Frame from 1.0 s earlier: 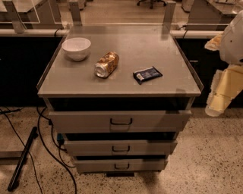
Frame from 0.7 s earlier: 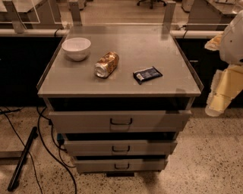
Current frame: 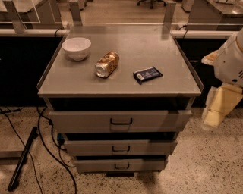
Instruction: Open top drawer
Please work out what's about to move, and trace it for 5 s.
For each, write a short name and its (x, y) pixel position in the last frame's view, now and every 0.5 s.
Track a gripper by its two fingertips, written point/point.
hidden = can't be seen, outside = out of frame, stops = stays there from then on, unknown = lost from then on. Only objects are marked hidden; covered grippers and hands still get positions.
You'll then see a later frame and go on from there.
robot gripper with yellow fingers: (202, 61)/(206, 128) (195, 74)/(200, 140) (186, 89)/(193, 151) (180, 102)/(187, 159) (178, 105)/(183, 163) (170, 106)/(174, 161) (163, 106)/(164, 160) (159, 105)/(160, 157) (156, 103)/(156, 153) (154, 103)/(154, 151) (151, 102)/(151, 149)

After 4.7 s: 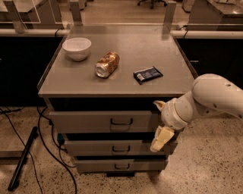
gray top drawer: (120, 117) (120, 117) (120, 117) (120, 117) (120, 117) (120, 118) (120, 118) (120, 121) (120, 123) (120, 125) (120, 128)
robot gripper with yellow fingers: (153, 102)/(153, 150) (151, 102)/(151, 148) (149, 102)/(150, 147) (148, 103)/(149, 146) (147, 104)/(149, 147) (147, 105)/(149, 147) (148, 106)/(150, 148) (150, 110)/(155, 151) (152, 114)/(159, 155) (153, 118)/(164, 158) (154, 124)/(170, 160)

